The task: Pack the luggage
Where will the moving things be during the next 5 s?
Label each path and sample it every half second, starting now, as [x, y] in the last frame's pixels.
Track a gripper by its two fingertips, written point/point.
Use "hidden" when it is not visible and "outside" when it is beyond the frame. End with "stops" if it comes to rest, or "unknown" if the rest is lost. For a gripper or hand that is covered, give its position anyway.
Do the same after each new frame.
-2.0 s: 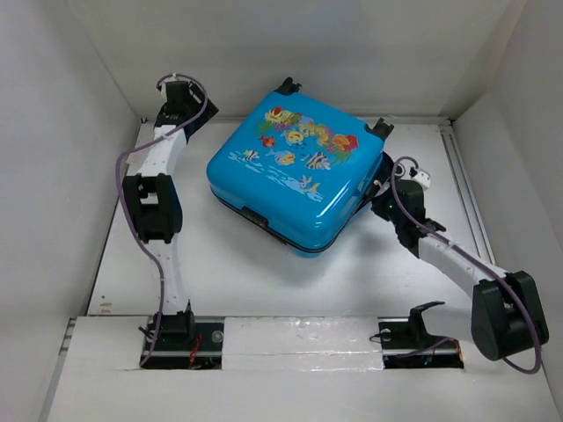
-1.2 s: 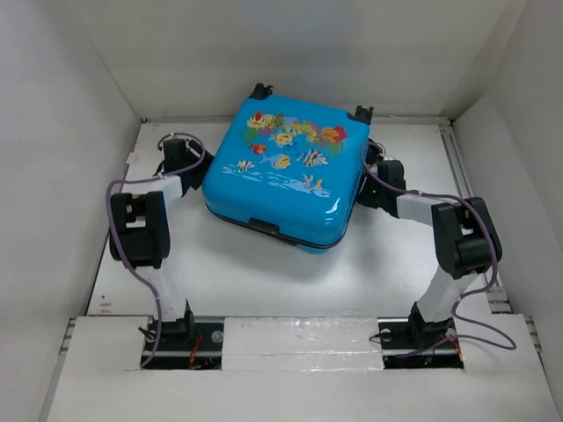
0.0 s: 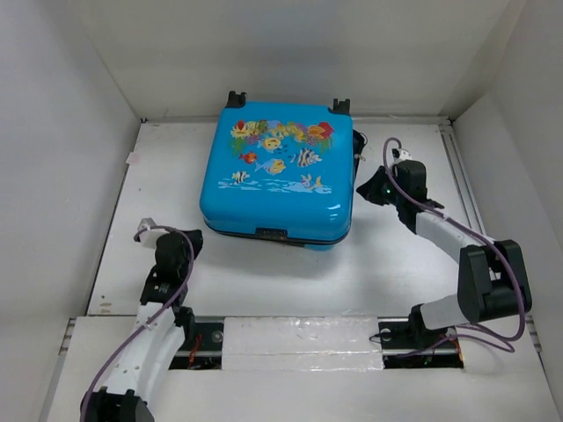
blue suitcase with fish pictures: [280, 174] [280, 174] [285, 168] [288, 164] [287, 162] [287, 160] stops
robot's left gripper: [197, 232]/[198, 230] [218, 229]/[219, 228] [213, 215]/[214, 213] [211, 170]/[215, 165] [208, 218]/[217, 199] [222, 225]/[228, 205] [221, 184]/[231, 173] [245, 206]/[256, 203] [251, 224]/[265, 218] [262, 220]/[276, 214] [278, 223]/[291, 219]
robot's right gripper: [358, 189]/[358, 189] [356, 188]/[356, 188] [353, 200]/[353, 200] [347, 214]/[347, 214] [346, 216]/[355, 218] [340, 218]/[355, 220] [344, 226]/[352, 226] [348, 210]/[357, 207] [341, 214]/[347, 210] [341, 212]/[341, 212] [335, 238]/[335, 238]

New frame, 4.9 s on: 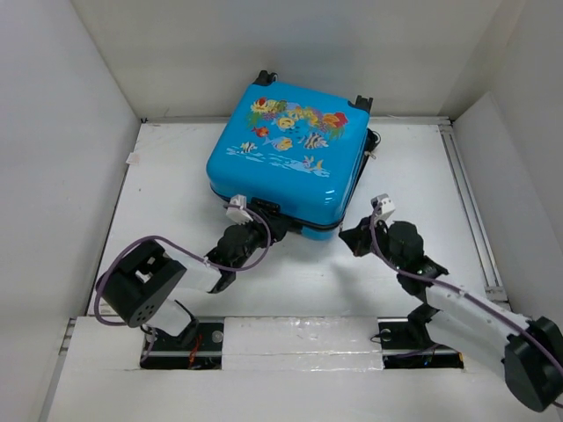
blue suitcase with fish pictures: [289, 157] [293, 157] [289, 157] [289, 157] [296, 159] [303, 159] [305, 158] [300, 156] [298, 149] [282, 147] [277, 147]
robot's left gripper: [277, 223]/[289, 219] [290, 226]/[303, 223] [224, 194]/[244, 182] [181, 151]/[192, 126] [203, 169]/[212, 146] [218, 199]/[229, 178] [202, 173]/[214, 151] [216, 168]/[230, 148] [210, 209]/[224, 189] [263, 235]/[285, 224] [173, 128]/[188, 103]
robot's right gripper: [337, 234]/[337, 234] [304, 238]/[304, 238] [293, 237]/[293, 237] [292, 239]/[292, 239] [267, 237]/[267, 237] [242, 252]/[242, 252] [399, 160]/[399, 160] [372, 170]/[372, 170] [355, 154]/[355, 154] [347, 170]/[348, 170] [350, 164]/[358, 167]

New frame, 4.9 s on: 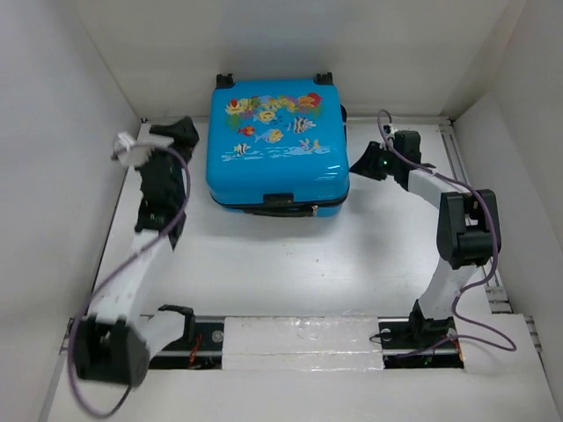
blue suitcase with fish pictures: [277, 148] [277, 146] [278, 144] [299, 157] [311, 171] [297, 176] [280, 179] [270, 181] stops
robot's left gripper: [176, 144]/[191, 120] [194, 126]/[204, 105] [216, 155]/[218, 133] [232, 179]/[232, 157] [238, 208]/[242, 186] [214, 204]/[226, 183] [177, 108]/[190, 83] [209, 120]/[220, 103] [214, 119]/[214, 111] [216, 87]/[216, 86] [202, 95]/[215, 83]
robot's right gripper: [350, 169]/[356, 172] [344, 141]/[353, 146] [336, 134]/[345, 139] [356, 144]/[367, 148] [369, 160]/[381, 163] [354, 166]/[369, 168] [341, 167]/[358, 169] [344, 184]/[361, 188] [344, 200]/[361, 201] [340, 210]/[357, 210] [343, 208]/[361, 209]

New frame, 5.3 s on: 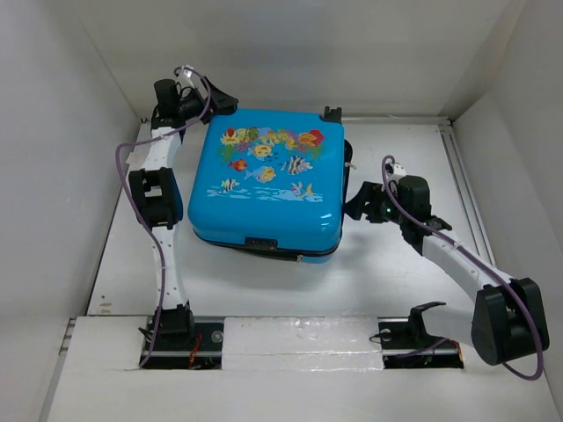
blue suitcase with fish pictures: [268, 185] [268, 184] [267, 183] [265, 182] [269, 183] [286, 191] [286, 206] [274, 207] stops
robot's left gripper: [225, 111]/[236, 100] [231, 103]/[236, 94] [241, 92]/[241, 91] [177, 110]/[180, 98] [203, 176]/[207, 166] [211, 208]/[215, 198] [183, 208]/[194, 183] [176, 132]/[188, 107] [192, 145]/[200, 125] [206, 150]/[206, 136] [201, 140]/[201, 131]
robot's right gripper: [341, 207]/[359, 208] [339, 205]/[357, 206] [336, 198]/[352, 199] [362, 183]/[367, 185] [338, 182]/[338, 182] [344, 178]/[344, 178] [344, 186]/[352, 187] [337, 184]/[351, 186] [339, 188]/[354, 190] [339, 191]/[355, 194] [340, 193]/[356, 196]

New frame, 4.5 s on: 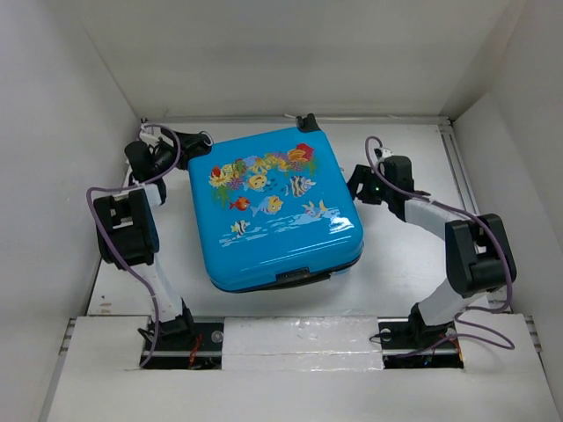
blue suitcase with fish pictures: [274, 207] [275, 205] [274, 205] [272, 207] [272, 207] [272, 207] [276, 201] [278, 190] [278, 185] stops
robot's left gripper: [206, 150]/[206, 136] [201, 138]/[201, 129] [196, 110]/[196, 105] [200, 103]/[200, 102] [193, 118]/[197, 117] [186, 230]/[187, 228] [207, 247]/[207, 245] [212, 217]/[213, 215] [180, 190]/[182, 187] [207, 241]/[210, 238] [216, 242]/[218, 239]
robot's right gripper: [339, 192]/[355, 195] [340, 193]/[356, 196] [339, 194]/[356, 197] [340, 193]/[358, 196] [366, 180]/[366, 180] [328, 270]/[328, 270] [313, 271]/[313, 271] [324, 236]/[329, 235] [345, 238]/[353, 237] [341, 234]/[352, 234] [340, 233]/[344, 232]

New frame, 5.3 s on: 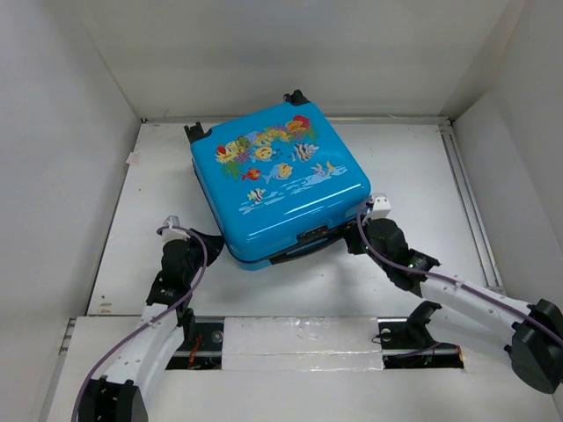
blue suitcase with fish pictures: [278, 185] [289, 188] [335, 197] [337, 197] [337, 197] [336, 194] [302, 179] [293, 178] [298, 180] stops
robot's left gripper: [221, 240]/[223, 237] [228, 238]/[231, 235] [244, 240]/[262, 232] [235, 140]/[251, 120] [262, 138]/[272, 118] [263, 134]/[264, 120] [195, 171]/[196, 159] [210, 188]/[211, 187] [182, 186]/[191, 163] [200, 160]/[204, 135] [209, 150]/[207, 136]
robot's right gripper: [342, 232]/[342, 232] [288, 273]/[288, 273] [280, 280]/[280, 280] [287, 283]/[287, 283] [287, 283]/[287, 283] [299, 279]/[299, 279] [325, 249]/[325, 249] [294, 276]/[294, 276] [316, 262]/[316, 262] stops

